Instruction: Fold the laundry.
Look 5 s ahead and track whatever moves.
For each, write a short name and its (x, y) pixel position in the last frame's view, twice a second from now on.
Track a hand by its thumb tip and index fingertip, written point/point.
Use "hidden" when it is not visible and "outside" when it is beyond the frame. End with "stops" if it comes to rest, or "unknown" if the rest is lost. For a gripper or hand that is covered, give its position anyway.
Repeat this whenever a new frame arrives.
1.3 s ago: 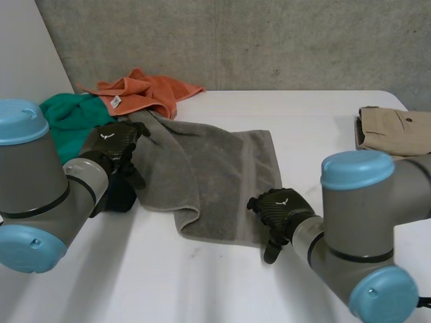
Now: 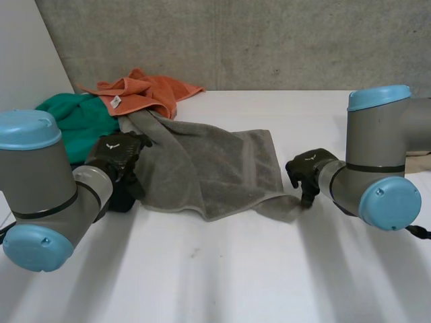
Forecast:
gray towel: (205, 168) (205, 168) (213, 147) (226, 152) (240, 167) (234, 135) (226, 163) (224, 176) (226, 174) (238, 203) (263, 106)
left robot hand: (141, 197)/(150, 145) (141, 198)/(150, 145) (151, 198)/(159, 161) (150, 180)/(156, 157) (132, 118)/(137, 99) (148, 135)/(153, 115) (144, 202)/(151, 179) (137, 244)/(150, 210) (149, 227)/(159, 206) (126, 269)/(150, 244) (136, 56)/(139, 37)
right robot hand: (305, 206)/(296, 186) (284, 207)/(276, 186) (279, 119)/(269, 99) (303, 82)/(292, 61) (358, 98)/(351, 85) (353, 97)/(347, 82) (347, 175)/(339, 162) (345, 199)/(338, 185) (345, 201)/(338, 187) (393, 247)/(369, 232) (419, 65)/(412, 44)

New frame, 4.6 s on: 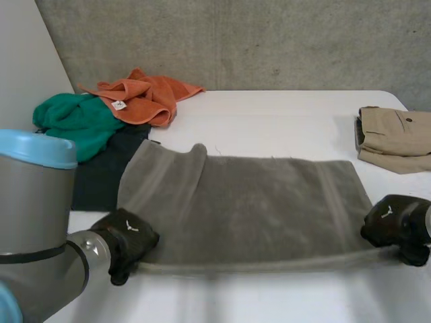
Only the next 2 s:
gray towel: (241, 211) (260, 109) (247, 126) (245, 151) (244, 171)
left robot hand: (120, 281)/(147, 254) (137, 77)/(141, 58) (139, 170)/(149, 148) (119, 204)/(132, 182) (103, 231)/(119, 209)
right robot hand: (405, 258)/(377, 244) (412, 80)/(405, 60) (385, 144)/(376, 130) (392, 181)/(381, 168) (399, 211)/(386, 199)

